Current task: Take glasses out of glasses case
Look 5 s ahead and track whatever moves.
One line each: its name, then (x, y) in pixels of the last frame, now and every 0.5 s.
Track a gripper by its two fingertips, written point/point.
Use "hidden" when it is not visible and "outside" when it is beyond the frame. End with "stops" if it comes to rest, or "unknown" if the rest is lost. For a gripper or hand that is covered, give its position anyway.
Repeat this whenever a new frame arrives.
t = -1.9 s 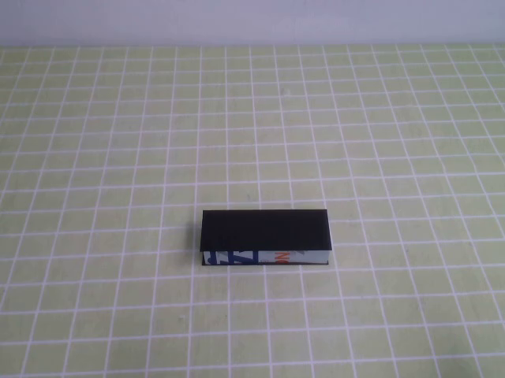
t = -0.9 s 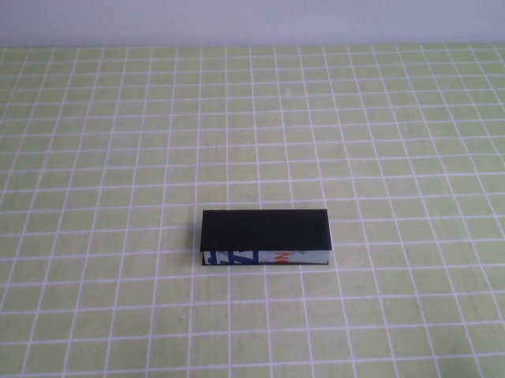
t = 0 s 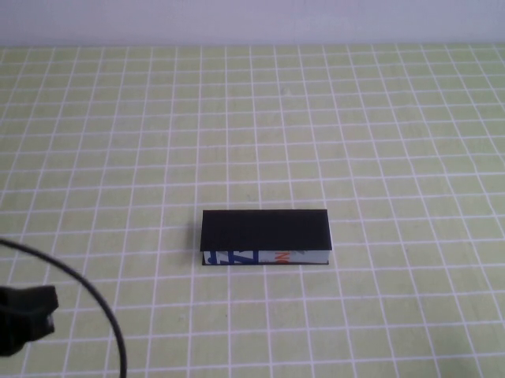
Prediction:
robot's left gripper: (47, 301)/(47, 301) (137, 197)/(137, 197) (216, 189)/(216, 189) (219, 209)/(219, 209) (218, 209)/(218, 209) (217, 210)/(217, 210) (217, 210)/(217, 210) (217, 210)/(217, 210) (219, 212)/(219, 212) (217, 210)/(217, 210) (184, 159)/(184, 159)
robot's right gripper: outside outside outside outside outside (413, 243)/(413, 243) (271, 263)/(275, 253) (262, 263)/(264, 239) (258, 254)/(259, 238) (254, 229)/(254, 227) (258, 215)/(258, 214)

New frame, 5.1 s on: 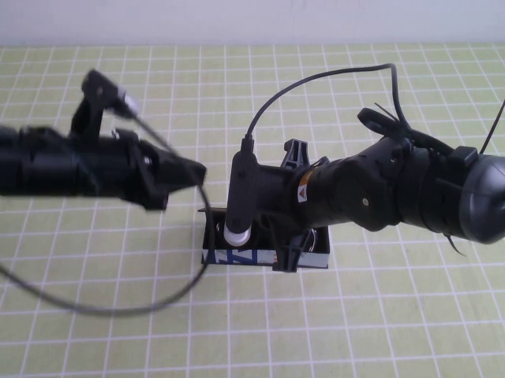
black glasses case with printed sides: (265, 236) (265, 236) (267, 241) (267, 243) (269, 236) (271, 227) (273, 220) stops
robot's left gripper: (200, 172)/(200, 172) (215, 239)/(215, 239) stops
robot's right gripper: (258, 215)/(258, 214) (258, 213)/(258, 212) (253, 213)/(254, 209) (249, 258)/(250, 258) (270, 224)/(270, 224) (290, 189)/(290, 189) (279, 186)/(279, 186) (266, 244)/(269, 228) (262, 245)/(265, 227) (264, 245)/(267, 227) (260, 229)/(263, 211)

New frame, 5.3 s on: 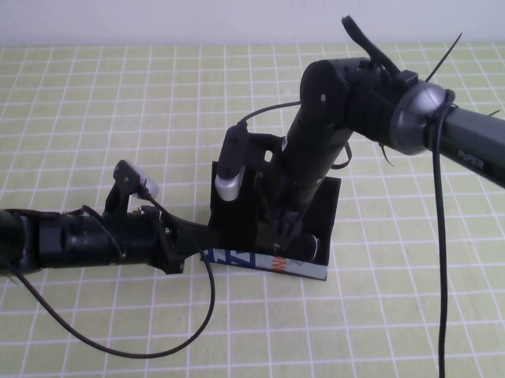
black-framed glasses: (268, 241) (269, 237) (277, 224) (322, 169) (379, 228) (389, 250) stops
robot's left gripper: (218, 238)/(218, 238) (218, 238)/(218, 238) (216, 230)/(216, 230) (199, 178)/(199, 178) (193, 171)/(193, 171) (193, 172)/(193, 172) (142, 137)/(142, 137) (18, 211)/(18, 211) outside outside outside
robot's right gripper: (261, 240)/(265, 220) (263, 249)/(268, 226) (272, 223)/(273, 221) (331, 154)/(333, 153) (394, 226)/(396, 226) (375, 239)/(396, 240) (436, 239)/(450, 239) outside outside outside outside

